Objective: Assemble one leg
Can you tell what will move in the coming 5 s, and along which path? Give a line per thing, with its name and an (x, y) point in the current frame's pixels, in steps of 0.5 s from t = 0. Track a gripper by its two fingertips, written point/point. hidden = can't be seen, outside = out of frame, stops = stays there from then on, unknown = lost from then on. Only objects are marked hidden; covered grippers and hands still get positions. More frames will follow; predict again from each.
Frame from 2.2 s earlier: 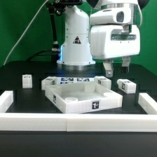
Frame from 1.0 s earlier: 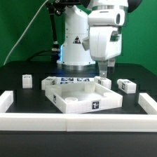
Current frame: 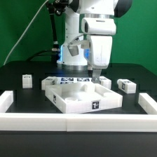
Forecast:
white square tabletop: (82, 96) (82, 96) (82, 96) (82, 96) (82, 96) (81, 97) (78, 97) (87, 99) (107, 104) (118, 106) (118, 106)
gripper: (95, 82)/(91, 77) (92, 83)/(87, 78) (86, 83)/(81, 78) (79, 89)/(74, 82) (80, 93)/(76, 87) (78, 90)/(77, 89) (78, 90)/(77, 89) (88, 92)/(88, 91) (109, 97)/(108, 96) (117, 100)/(116, 99) (118, 102)/(115, 97)

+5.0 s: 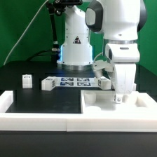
gripper: (118, 102)/(115, 97) (118, 104)/(114, 95) (121, 92)/(117, 85) (119, 83)/(120, 77) (118, 84)/(132, 80) (122, 83)/(141, 81) (124, 82)/(142, 80) (123, 83)/(142, 80) (123, 88)/(141, 85) (123, 91)/(141, 89) (128, 90)/(136, 89)

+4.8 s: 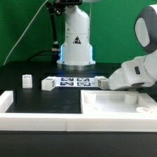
white table leg with tags: (127, 86) (128, 86) (129, 71) (130, 64) (132, 64) (135, 64) (138, 69) (142, 74) (145, 78) (147, 82) (146, 83)
gripper: (126, 91)/(138, 89) (128, 90)/(136, 89) (130, 75)/(138, 74) (130, 67)/(139, 66) (132, 64)/(142, 62) (135, 60)/(145, 59) (139, 58)/(149, 57) (142, 55)/(152, 55) (143, 68)/(153, 68) (146, 71)/(156, 71) (144, 72)/(155, 71)

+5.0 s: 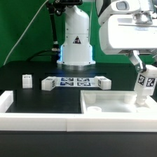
white square tabletop: (118, 106) (118, 106) (118, 106) (118, 106) (118, 106) (117, 106) (115, 105) stops
white table leg with tags: (146, 83) (144, 86) (151, 88) (152, 89) (150, 89) (148, 90) (146, 92) stops
gripper: (144, 72)/(155, 71) (144, 75)/(155, 75) (151, 77)/outside (150, 77)/outside (148, 77)/outside (146, 78)/(156, 78) (143, 82)/(154, 82) (143, 84)/(156, 83) (137, 85)/outside (138, 82)/outside (140, 82)/outside

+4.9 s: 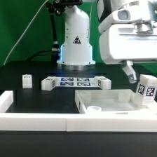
white square tabletop: (115, 105) (115, 105) (115, 105) (115, 105) (115, 105) (117, 104) (118, 104) (118, 106) stops
gripper: (138, 83)/outside (142, 82)/outside (140, 84)/outside (141, 85)/outside (146, 84)/outside (145, 84)/outside (140, 85)/(154, 84) (136, 84)/(149, 84) (143, 83)/(151, 84) (137, 85)/outside (140, 89)/outside

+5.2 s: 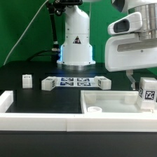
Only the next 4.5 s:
gripper: (139, 90)/outside (132, 92)/outside (141, 90)/(153, 88) (138, 91)/(152, 89) (135, 90)/(148, 91) (136, 89)/(143, 91) (139, 88)/(142, 91) (133, 87)/(147, 92) (131, 86)/outside (129, 88)/outside

